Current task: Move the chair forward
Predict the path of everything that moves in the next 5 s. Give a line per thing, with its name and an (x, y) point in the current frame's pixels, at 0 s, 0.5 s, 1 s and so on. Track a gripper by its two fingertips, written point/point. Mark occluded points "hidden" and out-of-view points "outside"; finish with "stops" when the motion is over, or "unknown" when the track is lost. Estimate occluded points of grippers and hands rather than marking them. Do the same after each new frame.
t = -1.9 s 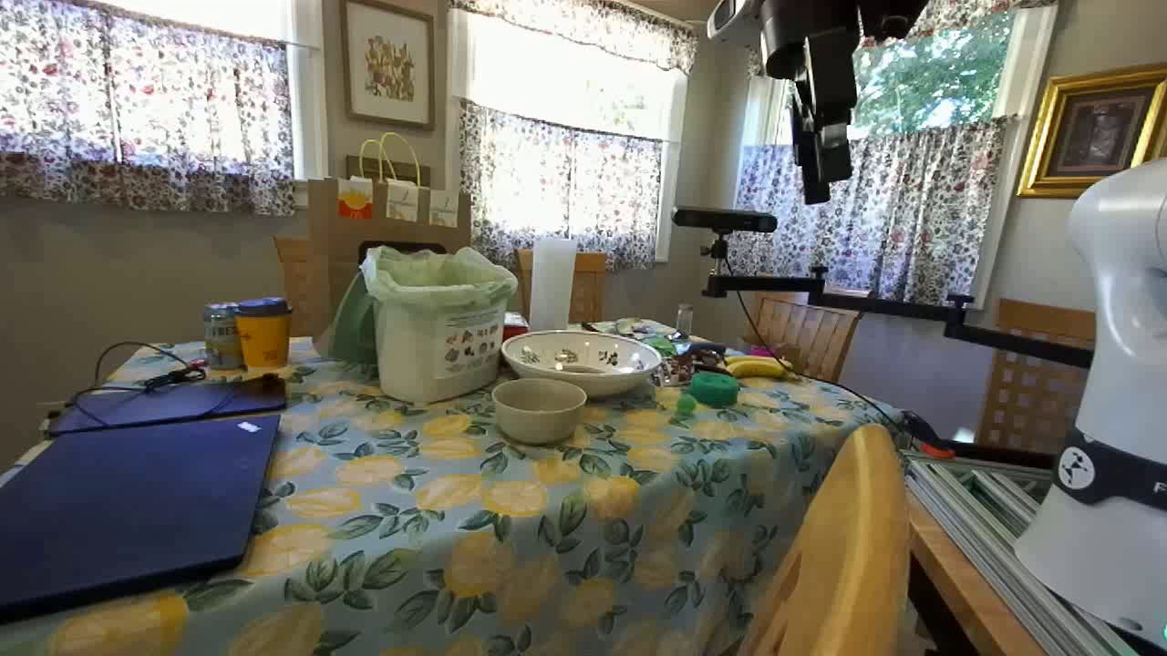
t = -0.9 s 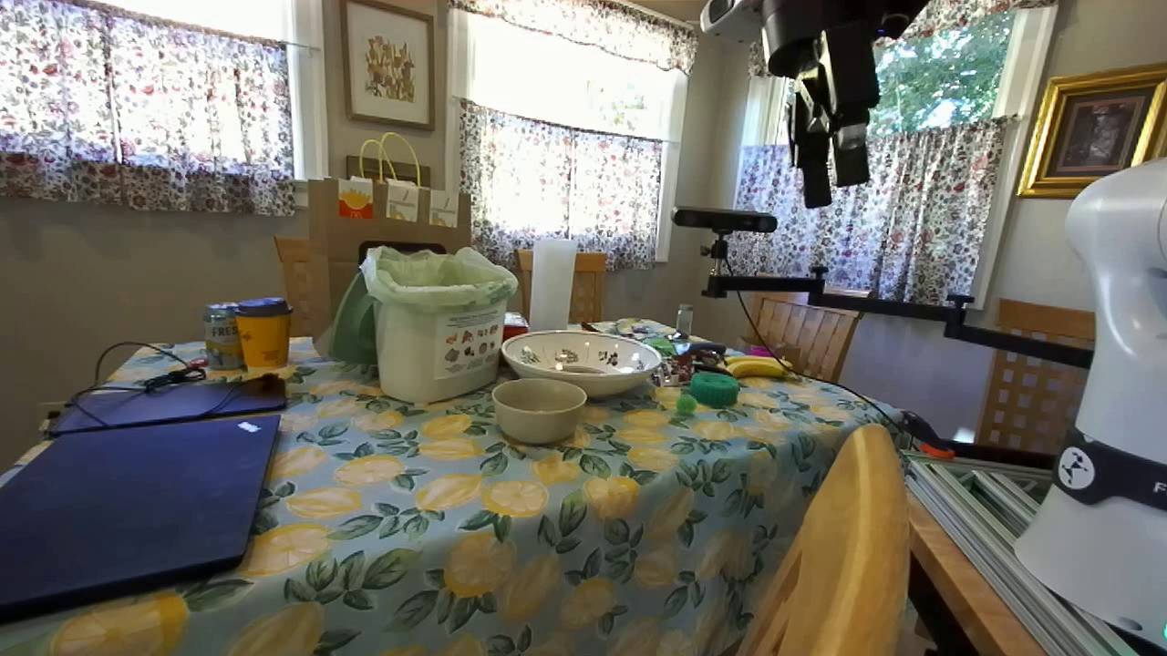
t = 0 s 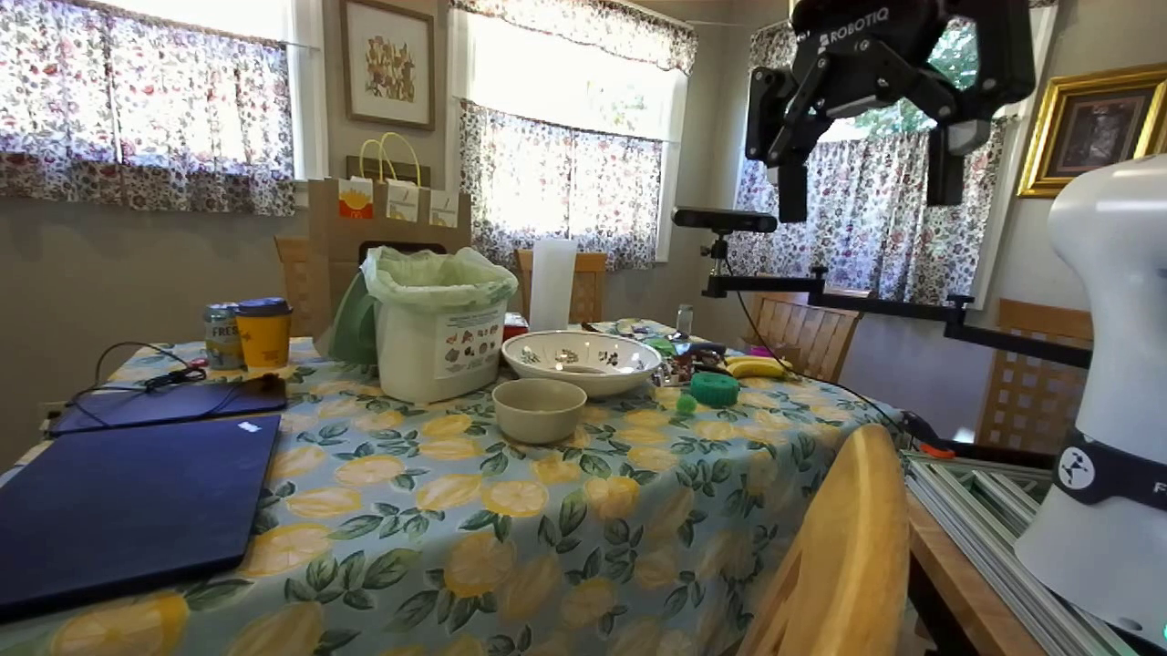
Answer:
gripper: (794, 221)/(931, 208) (846, 254)/(1056, 238) (847, 255)/(1058, 239) (833, 261)/(1057, 251) (817, 348)/(1103, 361) (805, 438)/(1124, 481) (784, 499)/(1103, 567) (750, 540)/(1048, 637) (729, 554)/outside (778, 604)/outside (746, 605)/outside

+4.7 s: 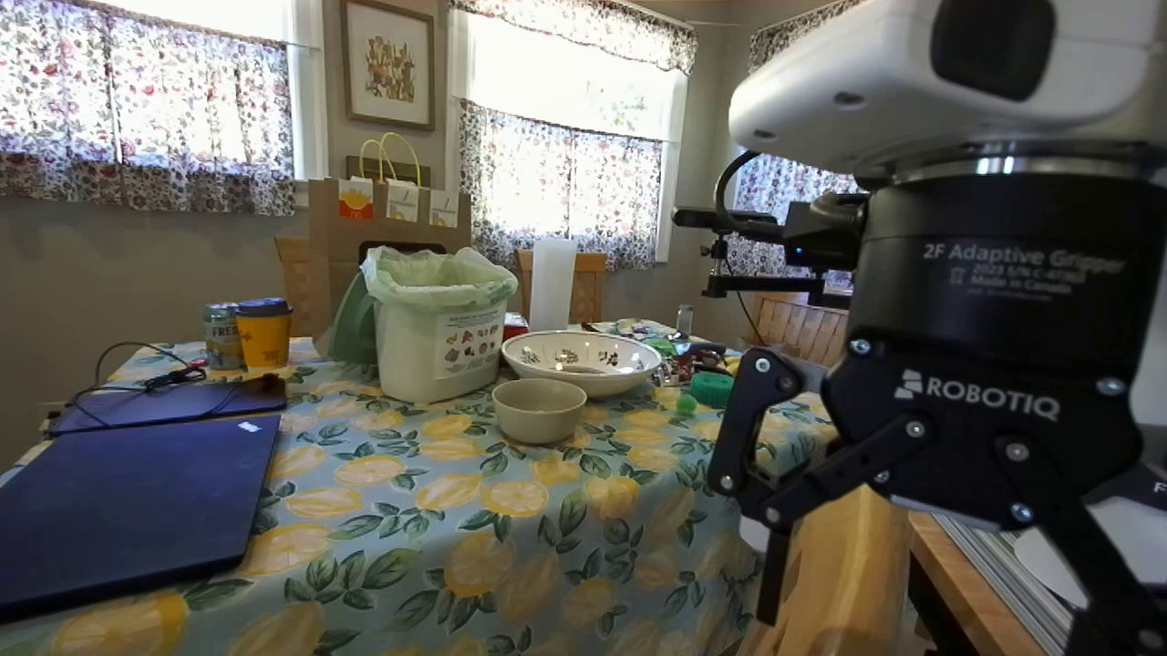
wooden lattice-back chair: (842, 565) (841, 566) (839, 567) (834, 567) (825, 567) (784, 568) (677, 577) (519, 581) (439, 572) (399, 553) (357, 522)
gripper: (776, 613)/outside (721, 590)/outside (743, 641)/outside outside outside (714, 632)/outside (635, 562)/(691, 610) (561, 509)/(601, 552) (536, 488)/(568, 529) (509, 450)/(529, 488) (477, 419)/(486, 452)

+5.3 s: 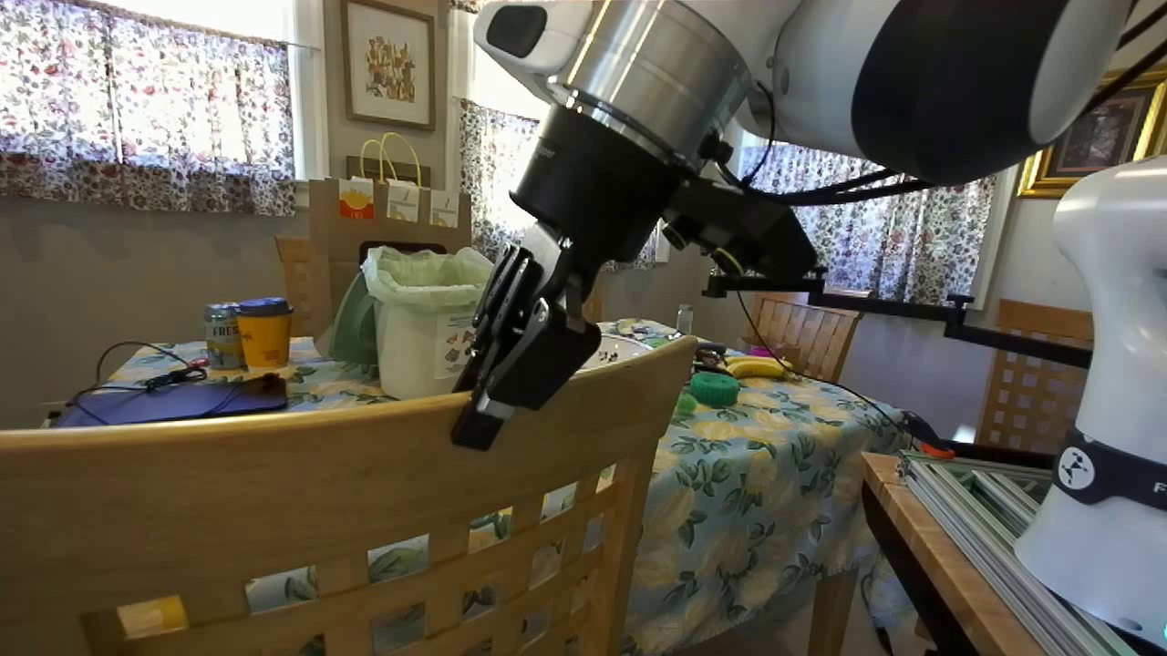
wooden lattice-back chair: (346, 512) (336, 497) (348, 514) (361, 533) (374, 552) (385, 556) (419, 571) (429, 579) (406, 572) (355, 550) (325, 535)
gripper: (464, 411)/(468, 441) (442, 397)/(442, 425) (421, 368)/(418, 393) (417, 386)/(413, 412) (435, 479)/(439, 512) (440, 488)/(446, 522) (442, 492)/(449, 527) (445, 527)/(456, 568) (420, 515)/(424, 560) (368, 485)/(360, 527) (341, 456)/(325, 492)

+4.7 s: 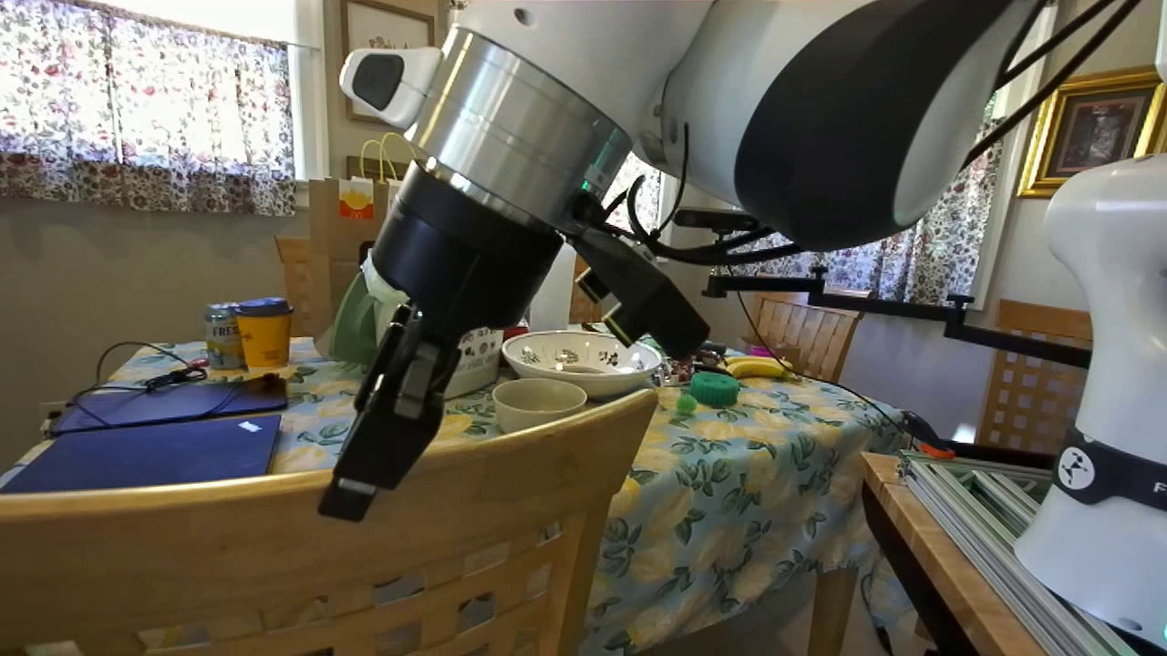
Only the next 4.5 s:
wooden lattice-back chair: (337, 543) (319, 532) (301, 520) stops
gripper: (356, 473)/(344, 512) (334, 450)/(317, 485) (316, 435)/(295, 467) (329, 417)/(295, 462) (365, 382)/(298, 452) (373, 330)/(291, 379) (450, 300)/(385, 342) (541, 293)/(496, 338) stops

